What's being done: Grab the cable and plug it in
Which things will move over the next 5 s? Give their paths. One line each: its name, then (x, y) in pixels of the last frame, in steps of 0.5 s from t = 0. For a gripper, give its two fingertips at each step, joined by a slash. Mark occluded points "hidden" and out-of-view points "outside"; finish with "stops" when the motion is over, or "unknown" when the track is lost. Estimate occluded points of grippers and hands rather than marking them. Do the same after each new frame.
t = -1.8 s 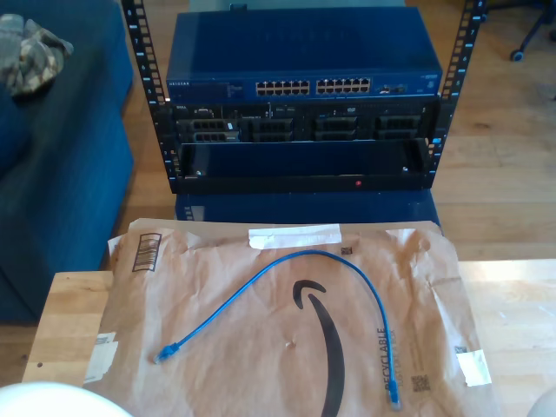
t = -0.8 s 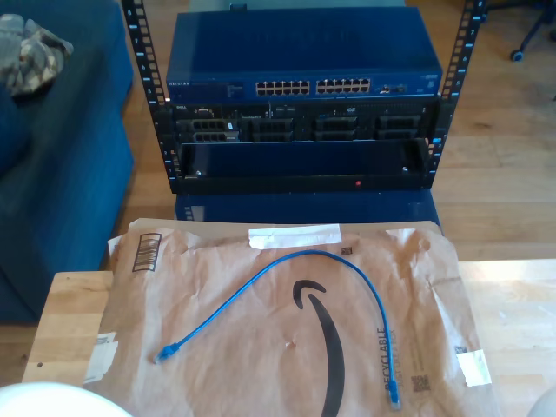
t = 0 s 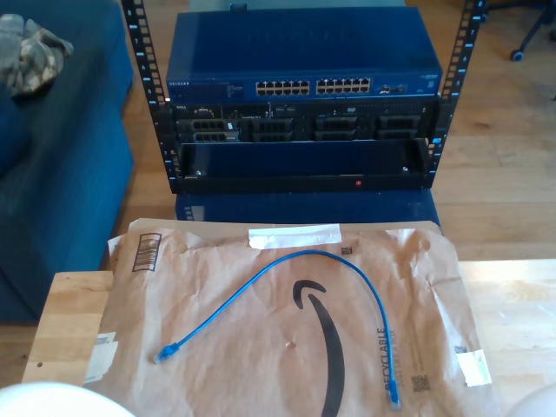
robot's right gripper: outside outside outside outside (479, 274)/(516, 324) (297, 276)/(333, 314) (219, 288)/(254, 321) (214, 295)/(242, 323) (218, 308)/(229, 320) (211, 311)/(220, 322) (215, 314)/(218, 317)

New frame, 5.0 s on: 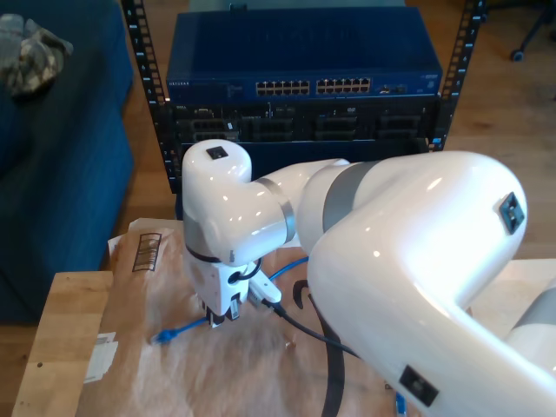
blue ethernet cable: (310, 259) (418, 267) (526, 275) (527, 321) (520, 324) (510, 304) (505, 286) (499, 267) (497, 254) (484, 246) (462, 240)
robot's left gripper: outside (46, 393)/(63, 338) (164, 300)/(174, 251) (195, 180)/(205, 128) (229, 105)/(238, 54) (230, 70)/(242, 18) (234, 61)/(246, 11) (258, 72)/(273, 23) (279, 77)/(294, 30) (291, 81)/(307, 33) (291, 81)/(307, 33)
robot's right gripper: (215, 314)/(218, 317) (295, 251)/(296, 254) (434, 241)/(435, 245) (439, 290)/(440, 295) (457, 270)/(458, 275) (450, 238)/(451, 242) (450, 212)/(451, 217) (452, 186)/(453, 190) (452, 160)/(453, 165) (420, 148)/(420, 153) (397, 136)/(398, 141)

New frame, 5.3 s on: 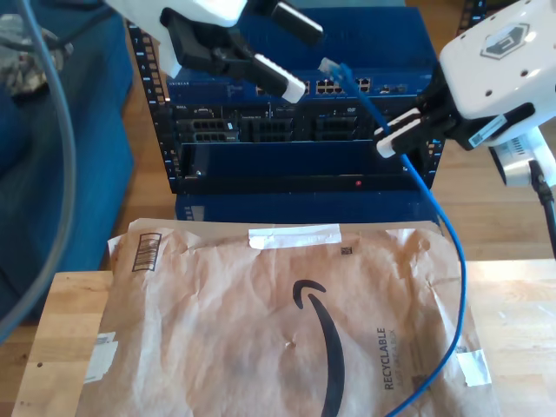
blue ethernet cable: (454, 236) (448, 231) (445, 224) (446, 226) (446, 227) (445, 229) (442, 232) (440, 232) (428, 230) (413, 233) (391, 242)
robot's left gripper: (291, 84)/(306, 37) (291, 85)/(307, 39) (293, 84)/(308, 41) (298, 78)/(307, 46) (306, 68)/(314, 44) (307, 69)/(311, 52) (307, 68)/(311, 56) (306, 69)/(310, 56) (306, 74)/(309, 64) (304, 71)/(305, 66) (278, 83)/(280, 82)
robot's right gripper: (388, 139)/(389, 144) (378, 124)/(379, 128) (372, 115)/(373, 119) (372, 116)/(373, 121) (373, 119)/(374, 123) (373, 119)/(374, 124) (368, 125)/(369, 129) (369, 123)/(370, 128) (369, 124)/(370, 128) (371, 108)/(379, 142) outside/(391, 72)

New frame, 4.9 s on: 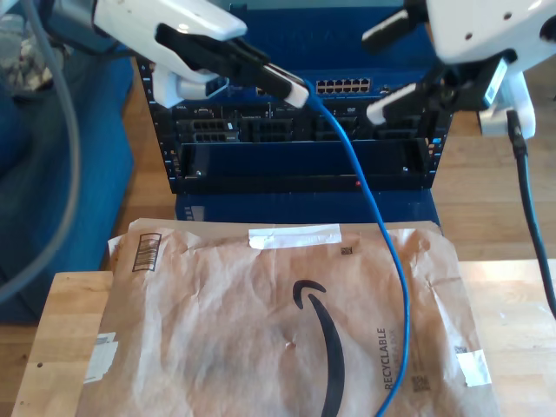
blue ethernet cable: (391, 247) (393, 221) (394, 210) (391, 207) (389, 203) (410, 201) (433, 202) (462, 211) (491, 220) (517, 229) (533, 238)
robot's left gripper: (294, 93)/(295, 92) (244, 57)/(248, 58) (216, 42)/(221, 46) (210, 38)/(217, 42) (209, 34)/(216, 38) (216, 36)/(223, 40) (218, 37)/(225, 41) (213, 34)/(229, 42) (148, 44)/(179, 65) (41, 204)/(65, 189) outside
robot's right gripper: (376, 40)/(380, 106) outside/(407, 3) outside/(301, 65) outside/(270, 95) outside/(259, 83) (255, 8)/(250, 63) (253, 13)/(249, 46) (249, 25)/(248, 37) (291, 48)/(289, 58) (405, 57)/(402, 65) (438, 72)/(436, 80)

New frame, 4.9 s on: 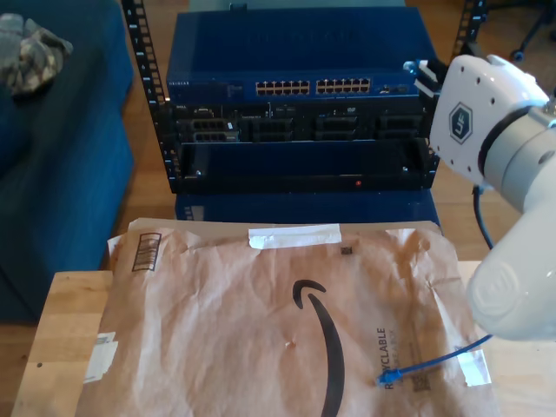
blue ethernet cable: (530, 235) (547, 252) (547, 261) (542, 282) (535, 298) (518, 303) (488, 302) (458, 300) (450, 295) (448, 290) (443, 278)
robot's right gripper: (432, 71)/(430, 78) (468, 91)/(466, 98) (460, 102)/(459, 108) (424, 132)/(425, 138) (427, 142)/(427, 148) (388, 169)/(389, 175) (354, 167)/(355, 173) (324, 167)/(326, 172) (325, 167)/(326, 173) (374, 140)/(374, 146) (368, 105)/(367, 110)

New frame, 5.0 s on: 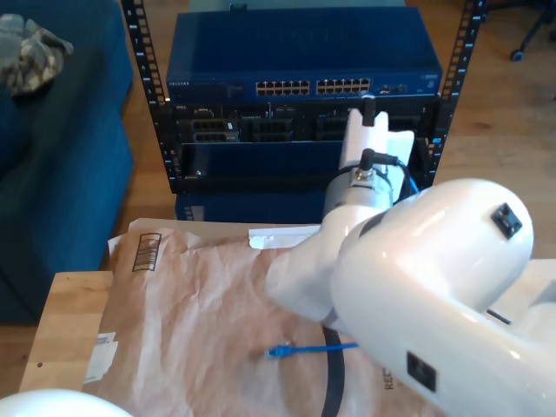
blue ethernet cable: (443, 278) (430, 274) (436, 261) (443, 254) (443, 252) (447, 248) stops
robot's right gripper: (368, 105)/(367, 110) (368, 119)/(367, 124) (374, 102)/(373, 107) (375, 95)/(374, 100) (373, 91)/(372, 96) (375, 94)/(374, 98) (369, 100)/(369, 105) (372, 93)/(371, 98) stops

